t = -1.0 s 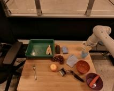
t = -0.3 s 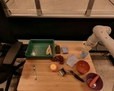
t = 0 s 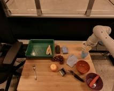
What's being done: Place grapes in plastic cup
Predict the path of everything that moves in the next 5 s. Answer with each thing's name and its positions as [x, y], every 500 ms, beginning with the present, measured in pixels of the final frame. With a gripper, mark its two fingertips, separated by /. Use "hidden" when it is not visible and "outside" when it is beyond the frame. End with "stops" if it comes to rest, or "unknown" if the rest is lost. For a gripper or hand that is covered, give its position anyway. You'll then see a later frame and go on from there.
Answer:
robot's right gripper: [84, 53]/[85, 45] [85, 53]/[85, 45] [85, 53]/[85, 45] [79, 51]/[77, 43] [70, 52]/[67, 46] [67, 55]/[63, 49] [66, 56]/[61, 49] [61, 58]/[57, 51] [61, 59]/[58, 52] [61, 61]/[58, 54] [60, 61]/[57, 57]

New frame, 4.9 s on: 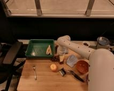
bunch of dark red grapes: [58, 59] [59, 60] [61, 58] [66, 53] [72, 49] [77, 48] [82, 47] [86, 47] [88, 48] [88, 49] [87, 49]
robot's right gripper: [60, 61]/[57, 57] [58, 60]/[58, 60] [60, 57]/[59, 56] [62, 51]/[62, 51] [72, 46]/[72, 46] [80, 45]/[80, 44] [80, 45]/[80, 44] [84, 45]/[84, 44] [86, 46]/[86, 45] [85, 48]/[85, 45] [86, 51]/[85, 43]

